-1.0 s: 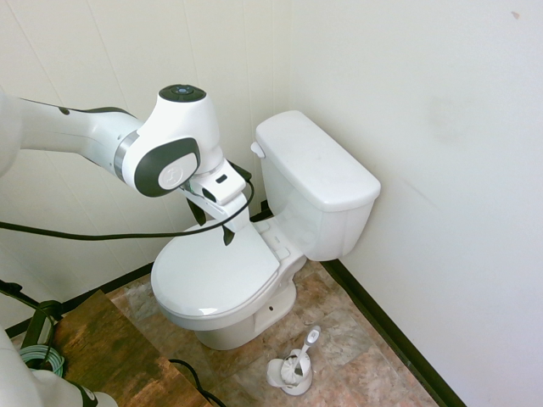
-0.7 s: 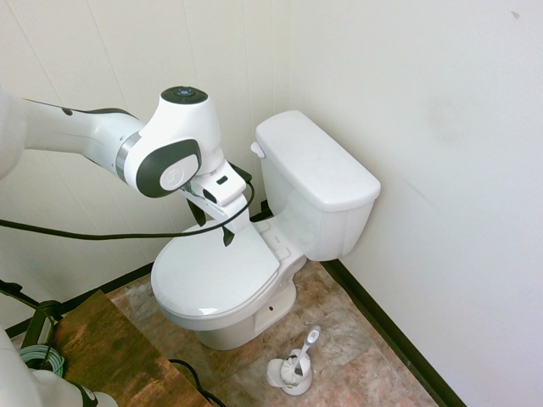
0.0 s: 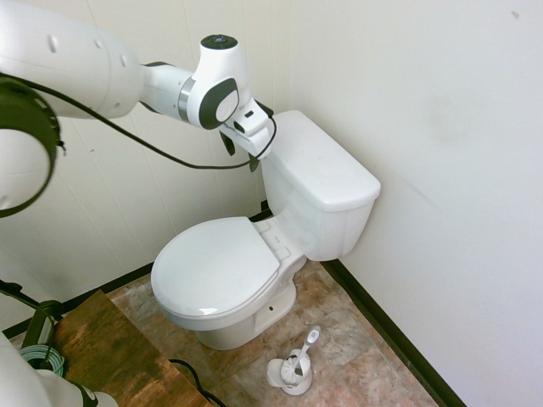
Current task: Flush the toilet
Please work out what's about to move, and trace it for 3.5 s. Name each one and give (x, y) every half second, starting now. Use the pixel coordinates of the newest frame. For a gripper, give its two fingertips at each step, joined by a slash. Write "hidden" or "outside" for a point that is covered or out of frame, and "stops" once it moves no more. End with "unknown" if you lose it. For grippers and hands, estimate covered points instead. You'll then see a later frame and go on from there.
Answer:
robot gripper: (232, 155)/(252, 172) (241, 144)/(259, 160) (244, 134)/(259, 149) (245, 132)/(254, 141) (249, 136)/(253, 140) (250, 144)/(252, 145) (253, 149)/(254, 151) (252, 151)/(254, 153)

